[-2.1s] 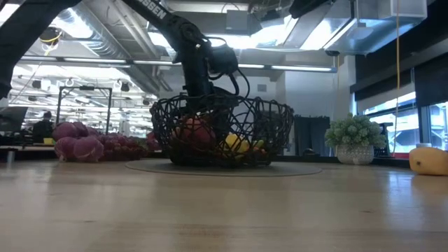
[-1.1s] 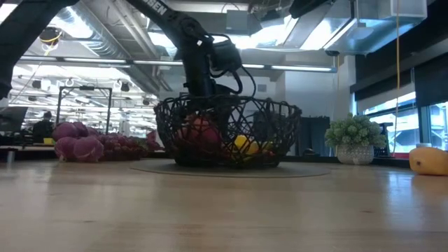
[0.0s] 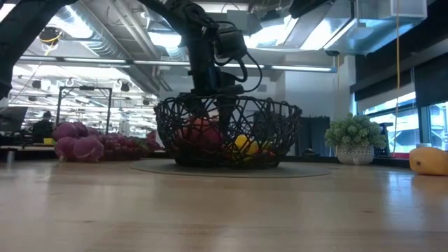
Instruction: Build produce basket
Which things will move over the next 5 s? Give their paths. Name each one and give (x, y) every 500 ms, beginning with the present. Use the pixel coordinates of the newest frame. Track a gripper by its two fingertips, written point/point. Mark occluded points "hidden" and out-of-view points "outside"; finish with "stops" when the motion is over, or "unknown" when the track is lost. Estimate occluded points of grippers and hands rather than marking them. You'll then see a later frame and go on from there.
robot's left gripper: (205, 128)/(226, 128) (207, 125)/(229, 125) (207, 98)/(228, 100) (182, 79)/(197, 82) (149, 60)/(161, 52) (49, 31)/(91, 7) outside outside outside outside outside
robot's right gripper: (291, 9)/(294, 13) (291, 9)/(294, 13) (291, 9)/(294, 13) (291, 9)/(294, 13) (291, 9)/(294, 13) (291, 9)/(294, 13) outside outside stops

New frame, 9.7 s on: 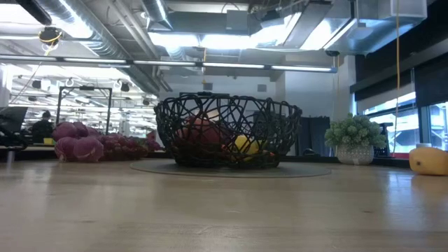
reddish sweet potato: hidden hidden hidden hidden hidden (145, 43) (220, 57) (240, 91) (257, 113) (263, 124) (263, 126)
robot's left gripper: outside outside outside outside outside (159, 60)/(168, 52) (227, 58)/(235, 52) (246, 91)/(252, 85) (269, 106)/(275, 100) (269, 121)/(275, 115) (268, 121)/(275, 115)
robot's right gripper: outside outside outside outside outside outside outside (285, 13)/(289, 15) (285, 18)/(289, 19) stops

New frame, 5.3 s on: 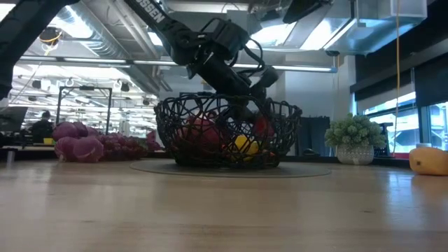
yellow lemon: (245, 148) (245, 148) (245, 148) (245, 148) (235, 147) stops
reddish sweet potato: (262, 127) (263, 128) (268, 134) (268, 137) (266, 143) stops
robot's left gripper: (267, 123)/(274, 117) (268, 122)/(276, 116) (270, 122)/(279, 113) (267, 123)/(277, 115) (257, 103)/(267, 98) (228, 81)/(237, 78) (158, 71)/(169, 66) (110, 75)/(123, 77) (109, 94)/(120, 97) (108, 121)/(118, 125) (107, 134)/(115, 138)
robot's right gripper: (285, 19)/(289, 19) (285, 18)/(289, 19) (285, 18)/(289, 19) (286, 20)/(289, 20) (286, 18)/(288, 19) outside outside/(332, 8) (320, 1)/(317, 10) (318, 1)/(314, 10) stops

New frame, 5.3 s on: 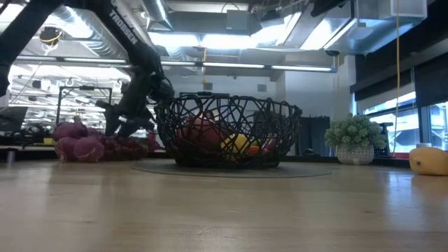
large purple grape bunch: (84, 143) (85, 142) (84, 133) (100, 103) (120, 68) (152, 53) (192, 51) (203, 47) (207, 46) (203, 54) (203, 77)
robot's left gripper: (105, 138)/(113, 143) (105, 142)/(106, 143) (103, 122)/(104, 122) (105, 91)/(106, 92) (125, 58)/(125, 58) (166, 21)/(166, 21) (206, 24)/(207, 24) (213, 20)/(214, 20) (219, 20)/(219, 20) (217, 31)/(217, 31) (225, 58)/(225, 58)

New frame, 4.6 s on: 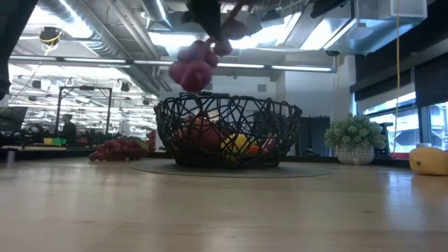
large purple grape bunch: (202, 57) (204, 82) (201, 89) (203, 101) (205, 104) (207, 107) (208, 109) stops
robot's left gripper: (218, 37)/(219, 37) (221, 60)/(221, 60) (215, 67)/(215, 67) (220, 95)/(221, 95) (222, 103)/(224, 103) (219, 104)/(223, 103) (214, 89)/(218, 89) (201, 53)/(205, 50) (160, 2)/outside outside outside
robot's right gripper: (315, 7)/(313, 13) (315, 7)/(313, 13) (315, 7)/(313, 13) (315, 7)/(313, 13) (315, 7)/(313, 13) (315, 7)/(313, 13) (315, 7)/(313, 13) (319, 1)/(316, 8) outside/(341, 7) outside/(405, 5) outside

